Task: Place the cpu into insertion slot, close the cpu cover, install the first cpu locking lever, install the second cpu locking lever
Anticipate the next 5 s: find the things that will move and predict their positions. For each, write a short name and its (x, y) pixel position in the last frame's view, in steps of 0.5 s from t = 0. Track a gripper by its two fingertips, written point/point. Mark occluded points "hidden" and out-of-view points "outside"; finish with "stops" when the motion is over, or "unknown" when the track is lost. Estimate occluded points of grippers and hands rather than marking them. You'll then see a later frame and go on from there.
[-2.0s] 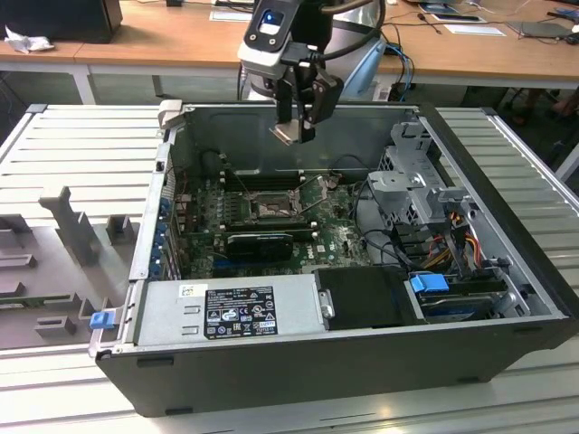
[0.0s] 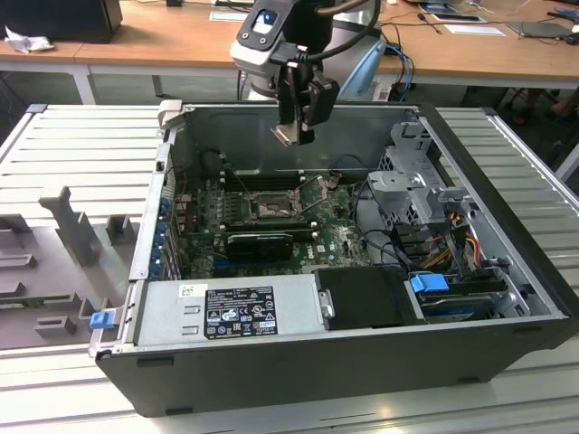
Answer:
silver CPU chip: (292, 133) (293, 134) (294, 135) (294, 136) (295, 136) (295, 138) (295, 139) (295, 140) (294, 142) (294, 146) (293, 152)
gripper: (304, 145)/(288, 128) (303, 145)/(289, 128) (302, 146)/(290, 129) (301, 148)/(293, 130) (299, 149)/(294, 131) (299, 151)/(294, 132) (299, 152)/(294, 133) (298, 153)/(294, 134) (298, 154)/(294, 135) (297, 159)/(294, 140) (296, 166)/(293, 147)

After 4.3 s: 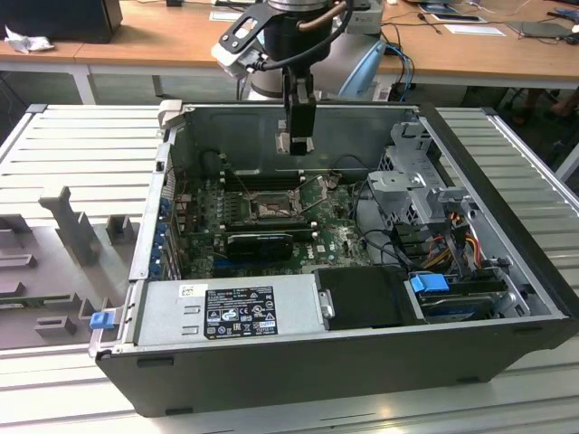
silver CPU chip: (294, 144) (293, 150) (293, 156) (292, 162) (290, 167) (288, 171) (286, 176) (284, 180) (283, 182) (283, 186) (281, 192)
gripper: (298, 156)/(294, 138) (297, 162)/(294, 144) (296, 170)/(293, 152) (296, 174)/(293, 156) (295, 181)/(292, 162) (293, 187)/(291, 169) (292, 189)/(289, 170) (286, 194)/(284, 174) (286, 196)/(283, 177) (285, 200)/(283, 181) (285, 204)/(281, 185)

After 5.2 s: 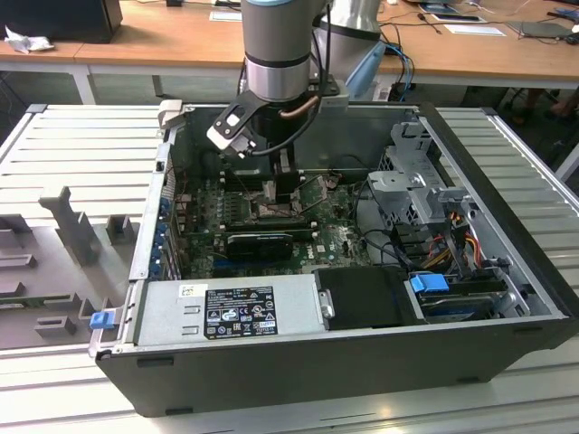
silver CPU chip: (280, 192) (277, 194) (275, 195) (273, 197) (272, 199) (272, 201) stops
gripper: (283, 205)/(279, 186) (280, 207)/(276, 188) (275, 207)/(272, 189) (275, 210)/(272, 192) (275, 215)/(272, 197) stops

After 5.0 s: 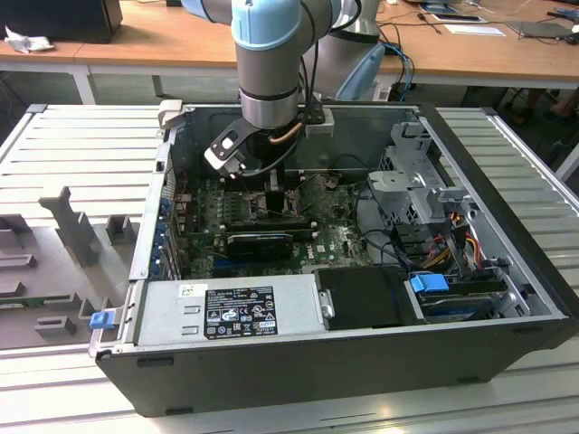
gripper: (275, 219)/(273, 199) (275, 219)/(274, 199) (275, 216)/(274, 196) (275, 208)/(274, 199) (275, 201)/(275, 201) (275, 200)/(275, 199) (275, 198)/(275, 198) (278, 197)/(278, 196) (279, 193)/(279, 193) (285, 193)/(285, 193) (285, 191)/(285, 190)

